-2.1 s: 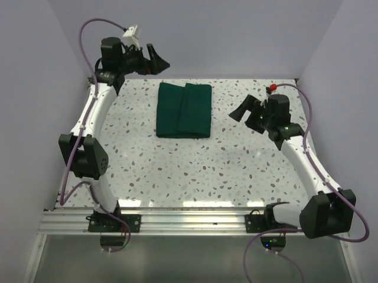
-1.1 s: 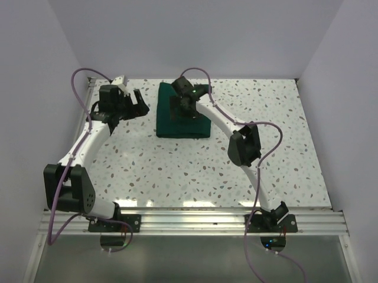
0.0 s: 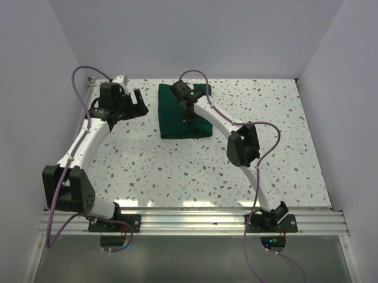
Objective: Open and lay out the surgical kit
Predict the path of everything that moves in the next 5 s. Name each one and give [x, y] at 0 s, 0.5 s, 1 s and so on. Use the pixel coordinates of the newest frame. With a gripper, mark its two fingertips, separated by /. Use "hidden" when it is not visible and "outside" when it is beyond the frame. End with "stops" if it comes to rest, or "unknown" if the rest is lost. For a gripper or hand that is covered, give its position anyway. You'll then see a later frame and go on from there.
dark green surgical cloth: [185, 111] [204, 120] [214, 121] [225, 123] [225, 123] [222, 122] [212, 120] [185, 124] stops
robot's left gripper: [130, 114]/[148, 110] [168, 100]/[185, 100] [202, 124]/[218, 130] [200, 130]/[214, 136] [204, 133]/[219, 142] [210, 136]/[211, 136] [188, 120]/[189, 120] [140, 122]/[147, 121] [122, 131]/[137, 123] [137, 127]/[153, 123] [138, 125]/[153, 121]
robot's right gripper: [191, 121]/[191, 121] [230, 120]/[231, 120] [257, 135]/[259, 136] [253, 118]/[271, 124] [253, 109]/[271, 116] [252, 109]/[270, 116] [250, 108]/[267, 114] [242, 103]/[259, 109] [236, 116]/[252, 122] [230, 130]/[238, 133] [231, 127]/[238, 130]

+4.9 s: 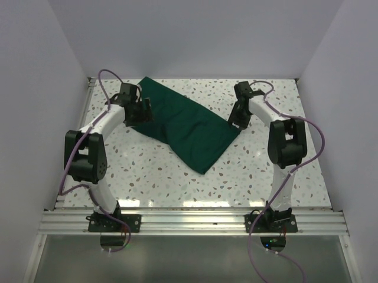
dark green surgical cloth: [184, 124] [184, 124] [184, 124] [184, 124] [184, 124] [183, 124] [178, 123] [176, 128] [164, 152] [162, 156] [162, 156]
robot's left gripper: [138, 124]/[153, 121] [138, 127]/[153, 123] [138, 127]/[153, 124] [138, 127]/[153, 124] [138, 127]/[153, 124] [138, 128]/[153, 125] [122, 104]/[142, 100] [109, 107]/[131, 100] [95, 128]/[117, 117] [104, 123]/[126, 115] [106, 116]/[124, 108]
robot's right gripper: [231, 127]/[238, 130] [232, 132]/[239, 135] [233, 133]/[238, 135] [232, 128]/[235, 129] [230, 133]/[234, 134] [230, 136]/[230, 136] [216, 126]/[216, 126] [161, 167]/[161, 167] [188, 215]/[206, 205] [211, 157]/[231, 159] [226, 133]/[241, 138]

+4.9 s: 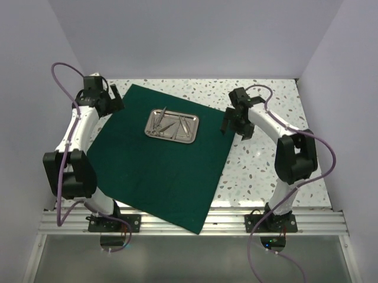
dark green surgical cloth: [162, 156] [162, 156] [162, 156] [164, 155] [171, 149] [176, 146] [181, 143] stops
steel instrument tray: [172, 126] [172, 126] [172, 126] [173, 125] [175, 120] [179, 117] [183, 114] stops
steel tweezers: [187, 126] [187, 126] [187, 126] [188, 124] [190, 117] [193, 113] [197, 110] stops
steel tweezers: [184, 126] [184, 126] [184, 126] [185, 124] [186, 118] [189, 114] [193, 112] stops
flat steel scalpel handle: [177, 130] [177, 130] [177, 130] [178, 129] [180, 122] [184, 119] [188, 116] stops
steel scissors: [164, 129] [164, 129] [164, 129] [165, 128] [168, 124] [172, 121] [176, 119] stops
ring-handled steel forceps: [159, 120] [159, 120] [159, 120] [160, 120] [161, 117] [164, 115] [168, 113] stops
robot's left gripper: [103, 115]/[122, 107] [111, 117]/[129, 109] [110, 118]/[128, 110] [110, 112]/[128, 104] [109, 116]/[127, 108] [113, 117]/[132, 109] [140, 107]/[158, 103] [154, 119]/[162, 118] [160, 121]/[163, 120] stops
robot's right gripper: [224, 134]/[241, 139] [226, 128]/[234, 130] [230, 128]/[244, 132] [233, 126]/[233, 126] [233, 109]/[233, 109] [236, 97]/[240, 100] [235, 95]/[249, 103] [226, 101]/[242, 108] [232, 109]/[249, 115] stops

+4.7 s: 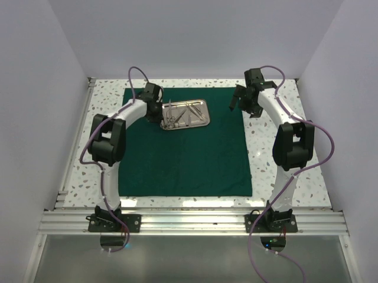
steel tweezers: [198, 111] [198, 111] [198, 111] [198, 111] [199, 112] [192, 119] [179, 132] [173, 156] [176, 167] [178, 169] [178, 170]
robot's left gripper: [160, 122]/[161, 122] [160, 123]/[160, 123] [152, 120]/[167, 121] [147, 126]/[162, 127] [146, 127]/[160, 128] [147, 127]/[161, 128] [142, 125]/[161, 125] [131, 118]/[152, 117] [119, 128]/[142, 124] [118, 132]/[141, 128] [126, 127]/[147, 124]
robot's right gripper: [233, 110]/[250, 116] [223, 108]/[241, 113] [195, 94]/[208, 96] [192, 110]/[203, 111] [198, 114]/[202, 114] [199, 115]/[199, 115] [195, 113]/[195, 113] [170, 160]/[170, 160] [182, 171]/[182, 171] [175, 171]/[191, 172] [181, 115]/[194, 116]

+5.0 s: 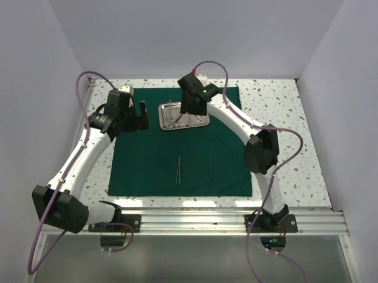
steel tweezers: [194, 112] [194, 112] [194, 112] [194, 112] [194, 112] [193, 114] [193, 115] [194, 114] hidden [188, 132] [188, 135]
flat steel scalpel handle: [189, 116] [189, 116] [189, 116] [189, 116] [190, 116] [191, 116] [193, 116] [195, 117] [193, 127] [192, 133] [192, 133]
robot's left gripper: [127, 127]/[148, 124] [131, 127]/[151, 124] [135, 120]/[155, 117] [136, 120]/[155, 117] [127, 124]/[146, 120] [128, 124]/[147, 120] [129, 125]/[147, 121] [129, 125]/[148, 120] [129, 123]/[148, 119] [128, 124]/[147, 120] [128, 126]/[147, 122]
robot's right gripper: [185, 113]/[197, 114] [191, 118]/[202, 117] [203, 110]/[213, 109] [194, 105]/[204, 104] [190, 110]/[200, 109] [193, 113]/[194, 113] [194, 112]/[194, 112] [199, 95]/[199, 95] [194, 117]/[204, 111] [189, 123]/[200, 118] [187, 128]/[196, 124]

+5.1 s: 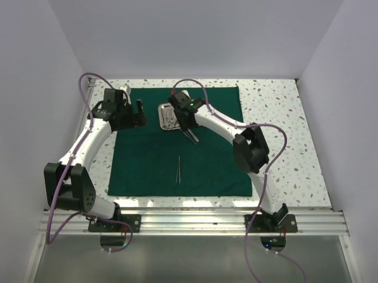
steel tweezers: [188, 136] [188, 136] [188, 136] [188, 136] [188, 136] [188, 136] [184, 143] [184, 165] [179, 174] stops
robot's left gripper: [128, 127]/[147, 122] [128, 127]/[147, 123] [128, 127]/[147, 123] [127, 127]/[146, 123] [128, 128]/[147, 124] [128, 128]/[147, 124] [129, 128]/[148, 124] [127, 120]/[146, 116] [122, 119]/[142, 115] [121, 123]/[141, 119] [126, 127]/[145, 123]
robot's right gripper: [187, 128]/[196, 124] [178, 133]/[186, 130] [181, 135]/[190, 131] [183, 134]/[191, 130] [186, 135]/[189, 134] [188, 134]/[188, 134] [184, 133]/[184, 133] [189, 166]/[189, 166] [173, 174]/[183, 173] [177, 139]/[191, 139] [186, 122]/[198, 119]

